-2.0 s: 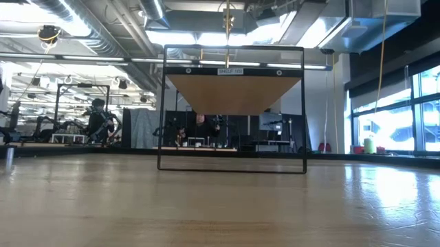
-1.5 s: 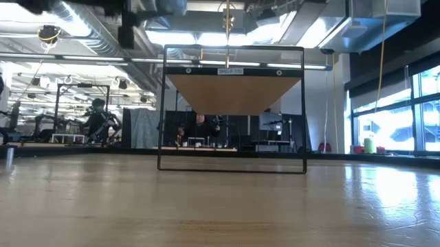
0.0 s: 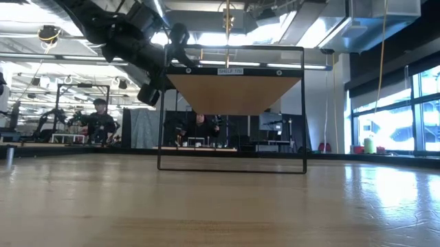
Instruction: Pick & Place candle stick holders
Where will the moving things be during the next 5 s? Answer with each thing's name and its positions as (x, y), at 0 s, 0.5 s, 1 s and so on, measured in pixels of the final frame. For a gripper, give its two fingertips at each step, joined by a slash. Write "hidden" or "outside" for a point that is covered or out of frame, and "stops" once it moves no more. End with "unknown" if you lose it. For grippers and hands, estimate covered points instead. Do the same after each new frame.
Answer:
robot's left gripper: (195, 89)/(202, 75) (193, 93)/(204, 73) (191, 93)/(204, 70) (184, 87)/(200, 67) (184, 88)/(197, 74) (188, 85)/(199, 71) (191, 92)/(203, 76) (191, 90)/(204, 72) (183, 79)/(198, 62) (193, 81)/(198, 75) (204, 89)/(204, 89)

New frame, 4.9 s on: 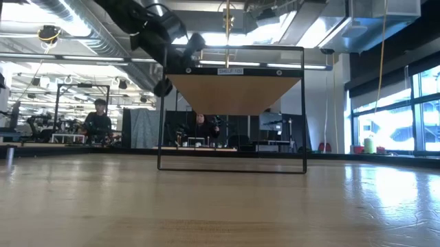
robot's left gripper: (204, 87)/(204, 87) (205, 88)/(205, 88) (205, 88)/(205, 88) (210, 82)/(210, 82) (206, 73)/(206, 73) (183, 62)/(183, 62) (169, 64)/(169, 64) stops
robot's right gripper: outside outside outside outside outside (281, 33)/(281, 33) (287, 70)/(287, 70) (291, 84)/(291, 84) (282, 88)/(282, 88) (278, 85)/(278, 85) (276, 84)/(276, 84)

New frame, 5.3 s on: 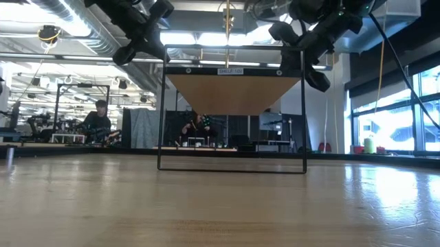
robot's left gripper: (169, 61)/(169, 61) (174, 64)/(174, 64) (182, 69)/(182, 69) (171, 56)/(171, 56) (152, 23)/(152, 23) (137, 2)/(137, 2) (124, 2)/(124, 2) outside outside outside outside
robot's right gripper: (272, 87)/(272, 87) (273, 78)/(273, 78) (275, 45)/(275, 45) outside outside outside outside outside outside outside outside

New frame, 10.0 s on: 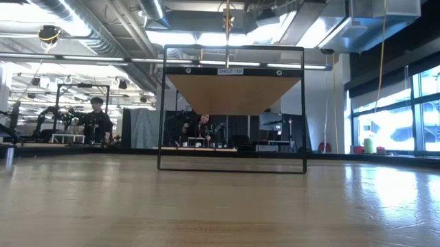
black candlestick holder: hidden hidden hidden hidden hidden hidden hidden hidden hidden (181, 8) (187, 23)
robot's left gripper: outside outside outside outside outside outside outside outside outside outside (191, 4)/(191, 4)

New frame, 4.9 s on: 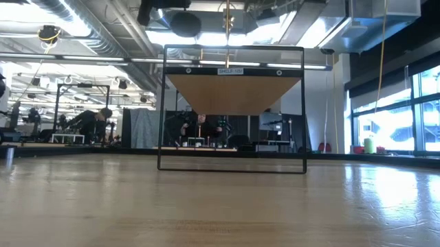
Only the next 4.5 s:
black candlestick holder: (186, 20) (192, 33) (206, 49) (209, 52) (216, 50) (219, 53) (222, 53) (224, 53) stops
robot's left gripper: (189, 5)/(190, 4) (192, 21)/(193, 20) (208, 41)/(208, 40) (211, 60)/(211, 60) (220, 62)/(221, 61) (222, 71)/(222, 71) (224, 71)/(224, 71) (228, 73)/(228, 73) stops

